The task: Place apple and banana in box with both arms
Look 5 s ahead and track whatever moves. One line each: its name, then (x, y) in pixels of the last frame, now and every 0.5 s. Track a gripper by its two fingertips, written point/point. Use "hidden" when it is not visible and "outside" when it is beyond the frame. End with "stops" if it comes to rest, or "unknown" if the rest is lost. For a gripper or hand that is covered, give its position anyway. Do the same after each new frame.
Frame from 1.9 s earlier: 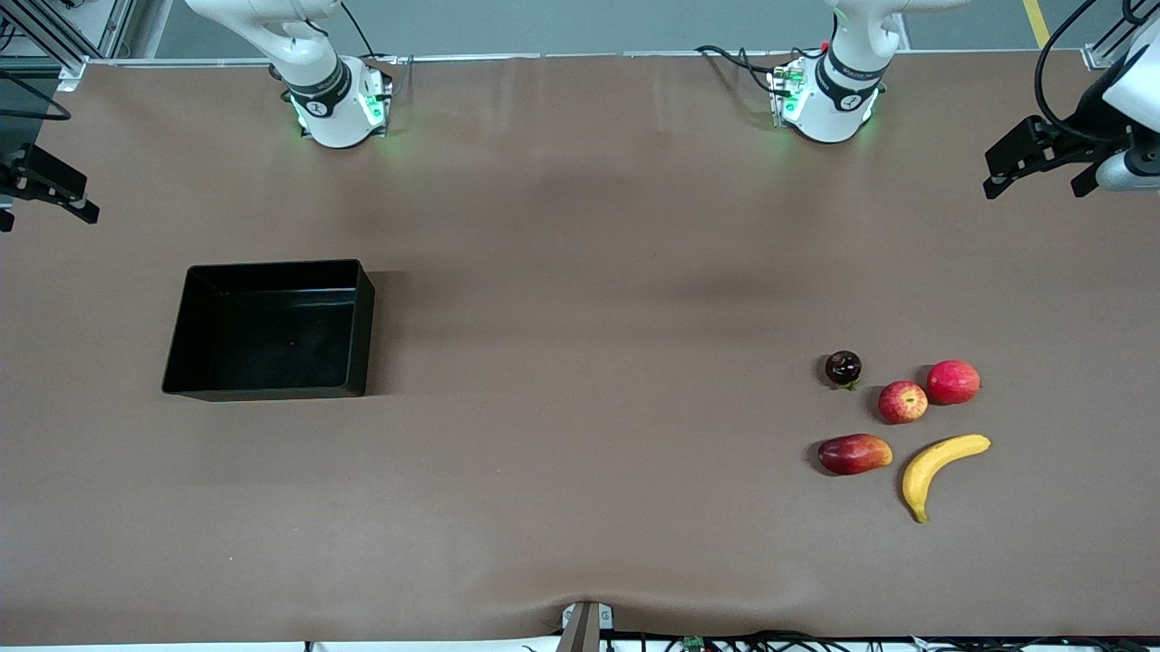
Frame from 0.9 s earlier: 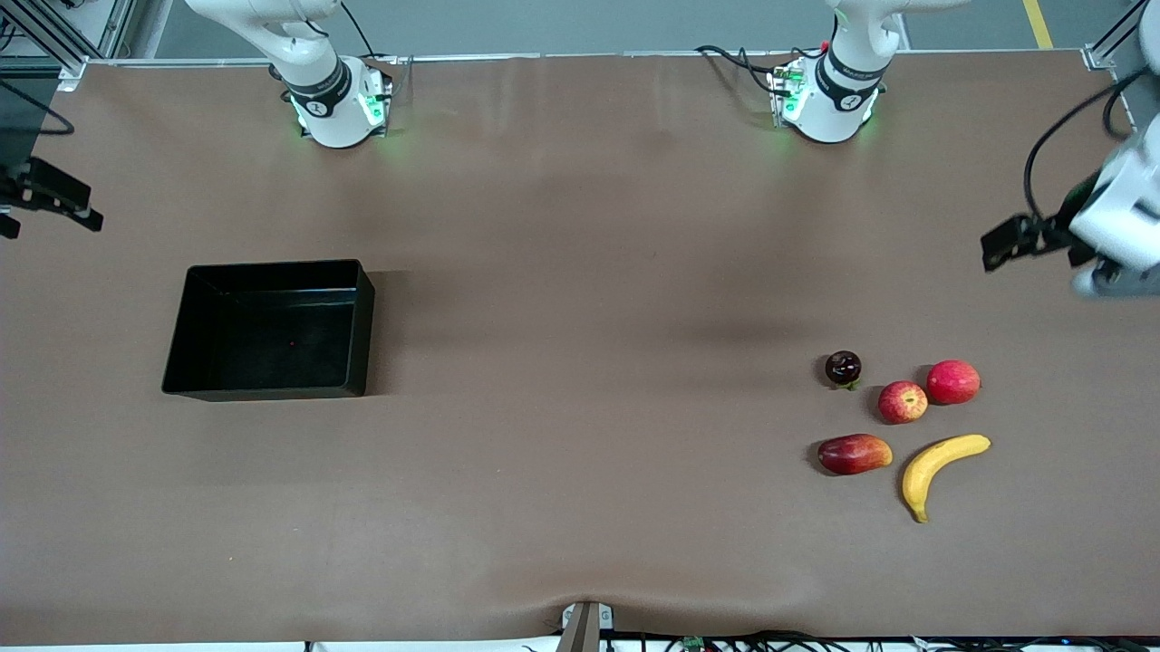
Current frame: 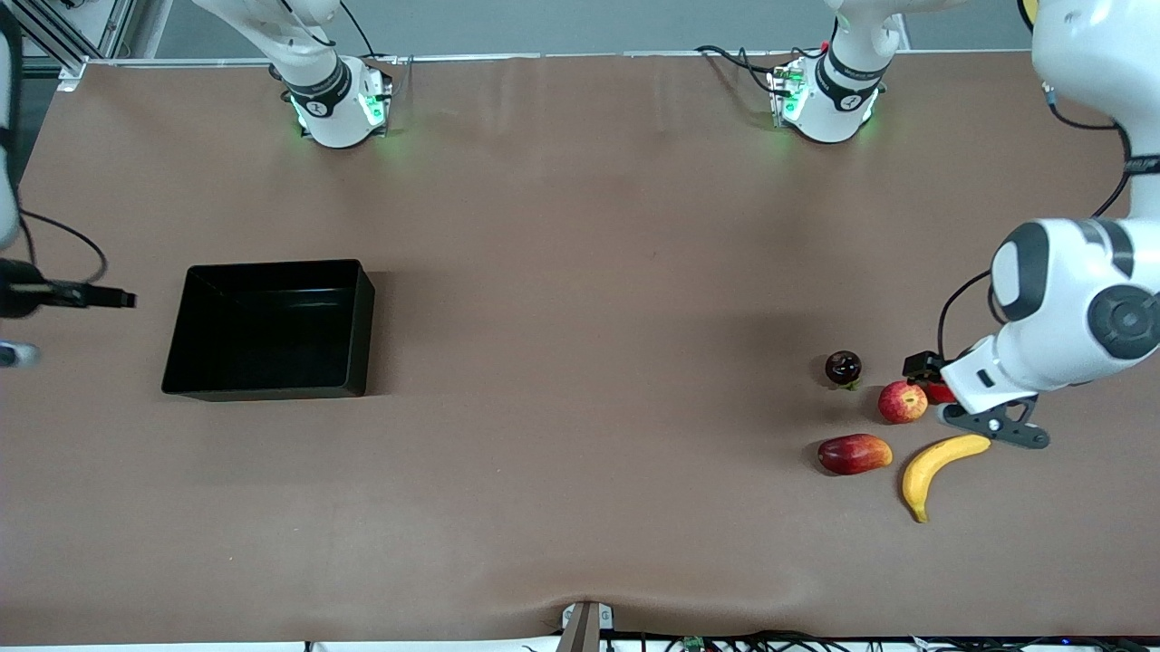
black box: (270, 330) (270, 330) (270, 330) (275, 332) (321, 336) (440, 334) (564, 329) (616, 322) stops
red-yellow apple: (903, 402) (903, 402) (903, 402) (903, 402) (909, 399) (934, 387) (937, 362) (872, 343) (790, 327) (707, 318) (681, 309)
robot's left gripper: (912, 381)/(970, 398) (907, 390)/(960, 413) (891, 386)/(941, 408) (882, 392)/(930, 414) (886, 396)/(922, 412) (917, 382)/(957, 400) (927, 351)/(973, 365) (850, 336)/(896, 341) (766, 330)/(808, 326) (677, 320)/(714, 309) (654, 310)/(689, 301)
robot's right gripper: (76, 297)/(130, 301) (129, 334)/(177, 333) (162, 328)/(181, 327) (179, 327)/(181, 327) (208, 334)/(210, 333) (341, 334)/(343, 334) (473, 319)/(476, 319) (529, 309)/(531, 309) (514, 319)/(541, 319) (390, 330)/(442, 333) (236, 335)/(295, 341)

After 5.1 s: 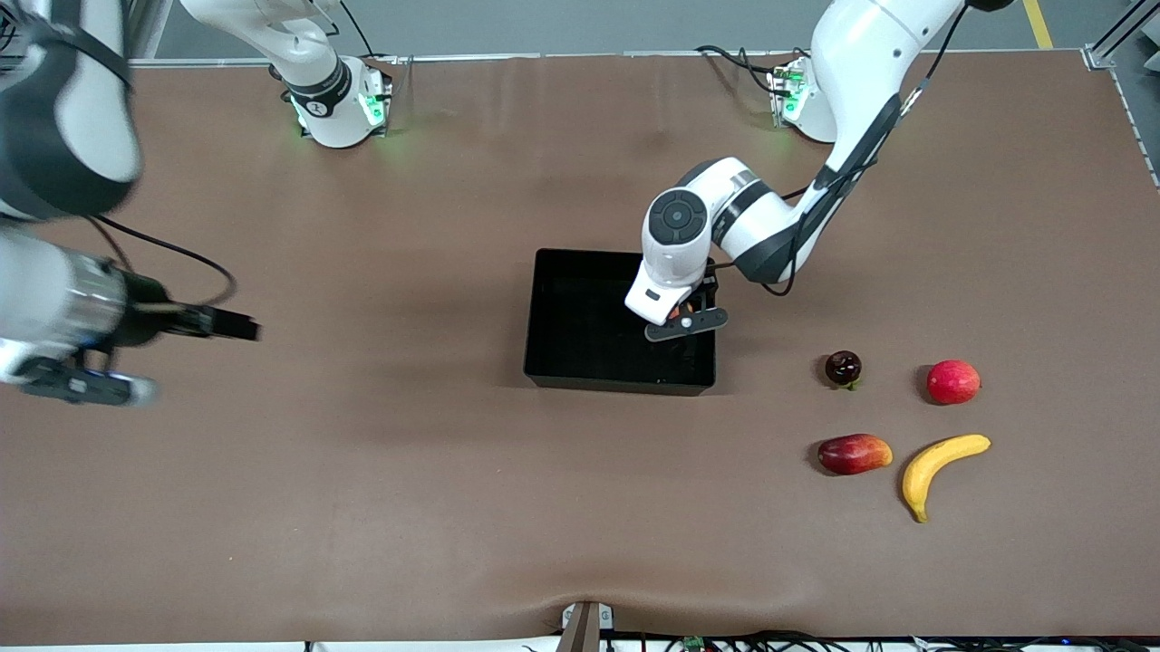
robot's left gripper: (653, 312)/(688, 304) (647, 312)/(681, 305) (642, 303)/(676, 297) (641, 299)/(675, 292) (638, 307)/(685, 297) (708, 346)/(763, 335) (853, 381)/(913, 383) (910, 413)/(965, 429) (918, 423)/(970, 450) (914, 429)/(960, 461) (927, 449)/(945, 464)
robot's right gripper: (191, 325)/(252, 331) (78, 254)/(152, 257) (35, 225)/(111, 227) (24, 216)/(101, 213) (35, 205)/(110, 201) (34, 210)/(110, 206) stops

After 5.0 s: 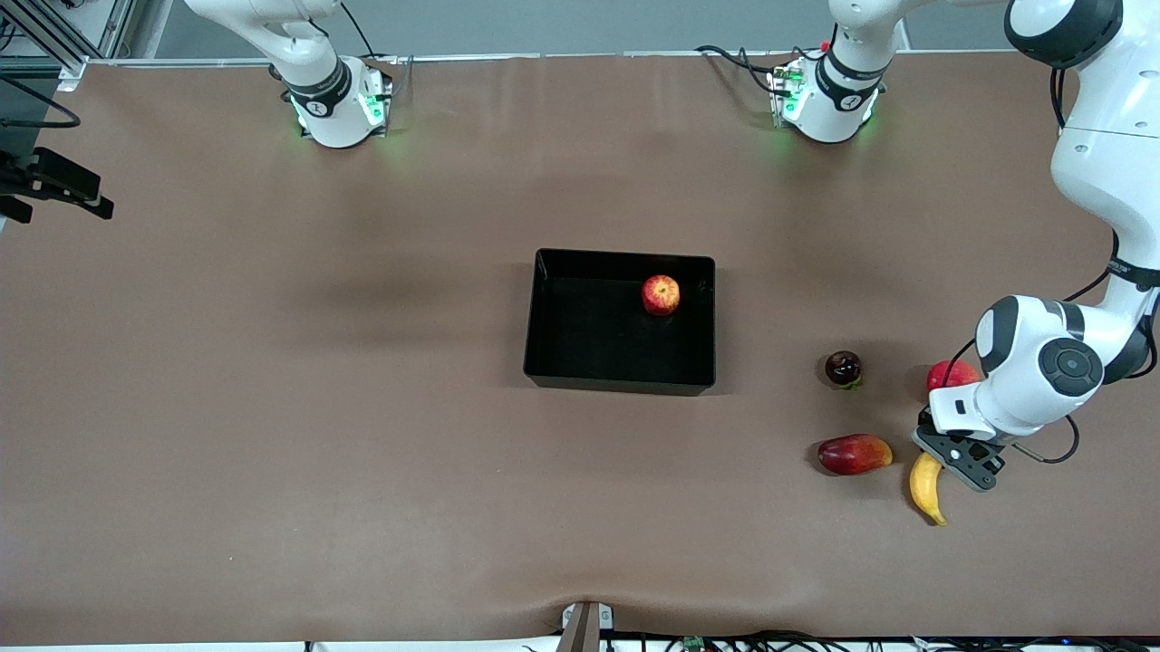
yellow banana: (933, 475) (907, 462) (880, 449) (854, 436) (752, 387) (651, 337) (598, 317) (590, 322) stops
robot's left gripper: (927, 449)/(945, 464) (947, 469)/(966, 484) (938, 444)/(960, 459) (837, 402)/(860, 410) (693, 358)/(714, 359) (621, 321)/(641, 322) (577, 310)/(596, 310) (567, 321)/(586, 321) (567, 320)/(587, 320) (559, 345)/(609, 340) (644, 356)/(704, 339)
robot's right gripper: (32, 215)/(108, 212) (36, 211)/(111, 207) (40, 205)/(114, 201) (51, 211)/(123, 207) (85, 210)/(156, 203) (77, 192)/(149, 184) (61, 263)/(137, 258) (54, 271)/(129, 267) stops

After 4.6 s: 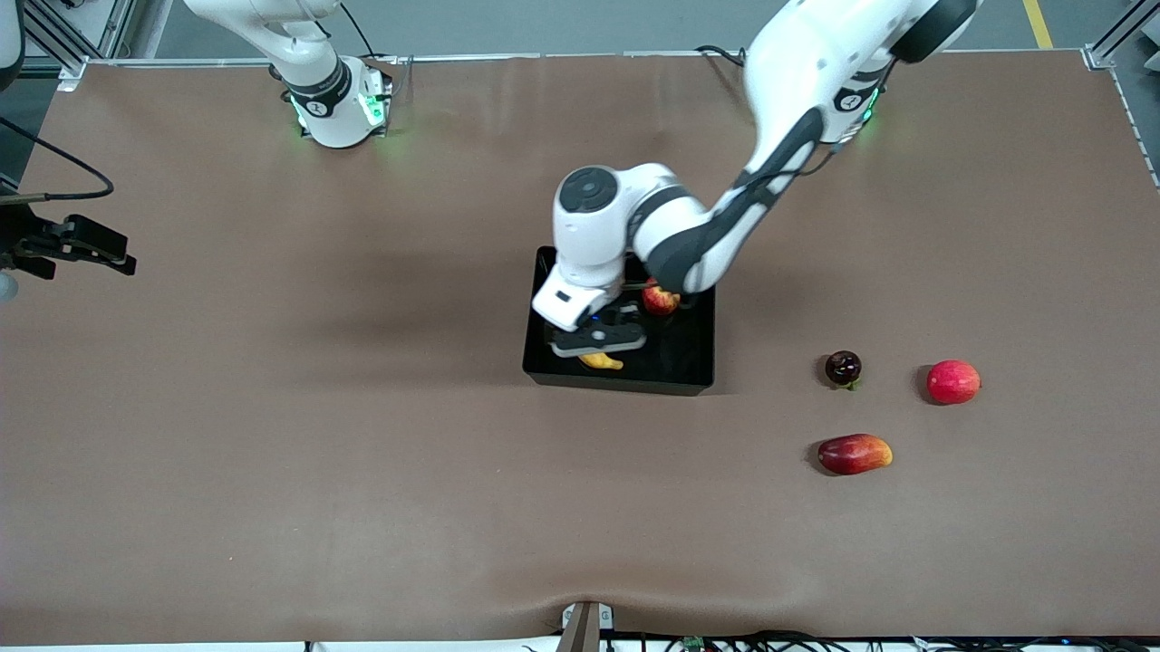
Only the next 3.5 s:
robot's left gripper: (566, 352)/(618, 346) (661, 353)/(722, 337) (793, 335)/(863, 323) (882, 309)/(955, 297) (964, 274)/(1044, 268) (968, 214)/(1047, 211) (974, 186)/(1052, 183) (966, 191)/(1044, 188)

